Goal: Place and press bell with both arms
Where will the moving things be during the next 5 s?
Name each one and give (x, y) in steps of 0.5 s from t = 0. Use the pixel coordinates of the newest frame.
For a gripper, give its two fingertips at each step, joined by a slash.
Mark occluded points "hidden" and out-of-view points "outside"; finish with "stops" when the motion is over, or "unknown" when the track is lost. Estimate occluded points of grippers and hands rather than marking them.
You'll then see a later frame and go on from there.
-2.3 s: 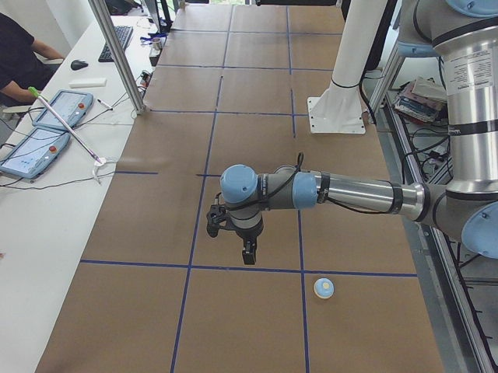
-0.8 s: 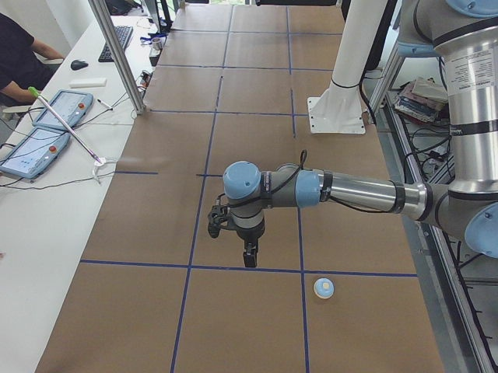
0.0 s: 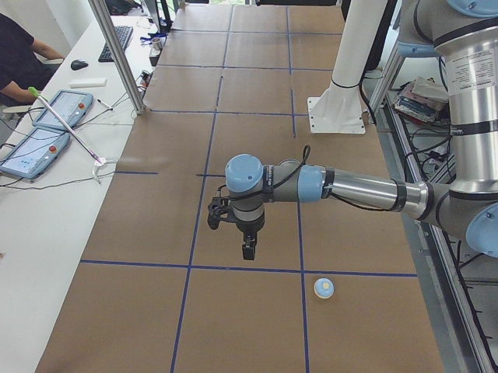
robot's left gripper: (251, 256)/(254, 230) (257, 259)/(262, 233) (276, 278)/(280, 252) (296, 295)/(298, 269) (313, 304)/(313, 277) (322, 303)/(322, 277) (325, 299)/(324, 274) (325, 299)/(324, 274) (323, 301)/(323, 278) (321, 296)/(321, 278) (303, 250)/(303, 234)

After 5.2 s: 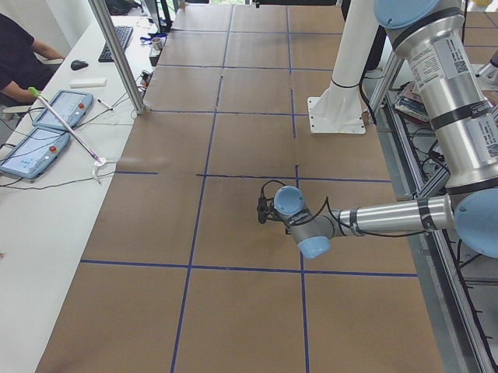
robot's left gripper: (288, 225)/(288, 209) (256, 182)/(256, 167) (235, 143)/(234, 131) (227, 121)/(226, 111) (232, 113)/(231, 104) (233, 114)/(232, 105) (233, 116)/(232, 107) (230, 115)/(228, 103) (213, 103)/(211, 89) (209, 114)/(206, 98) (209, 125)/(206, 107)
robot's right gripper: (258, 12)/(255, 6) (258, 12)/(255, 7) (257, 13)/(254, 8) (257, 15)/(253, 10) (257, 16)/(253, 11) (257, 16)/(253, 12) (257, 16)/(253, 12) (257, 16)/(253, 12) (246, 26)/(244, 22) (238, 49)/(238, 46) (241, 77)/(244, 72)

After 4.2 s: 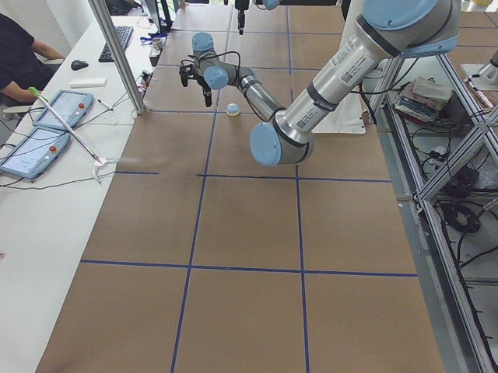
robot's left gripper: (209, 107)/(207, 91) (209, 120)/(207, 102) (210, 131)/(208, 112) (212, 134)/(210, 116) (212, 134)/(210, 115) (213, 132)/(211, 113) (215, 132)/(213, 113) (216, 133)/(214, 113) (216, 138)/(214, 119) (212, 167)/(215, 147) (215, 214)/(223, 193)
robot's right gripper: (241, 36)/(240, 32) (239, 63)/(241, 60) (238, 87)/(242, 82) (233, 99)/(233, 99) (231, 104)/(231, 104) (233, 106)/(233, 106) (234, 107)/(234, 107) (232, 103)/(232, 103) (232, 76)/(232, 76) (231, 39)/(231, 39) (241, 11)/(241, 7)

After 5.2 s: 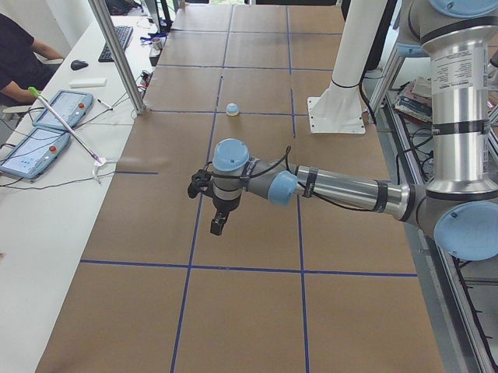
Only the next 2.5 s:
robot's left gripper: (218, 231)/(229, 209) (233, 256)/(244, 232) (241, 268)/(249, 242) (242, 265)/(249, 239) (240, 258)/(247, 232) (242, 256)/(250, 230)
robot's right gripper: (246, 7)/(245, 1) (252, 6)/(250, 0) (254, 6)/(252, 0) (258, 7)/(257, 1) stops

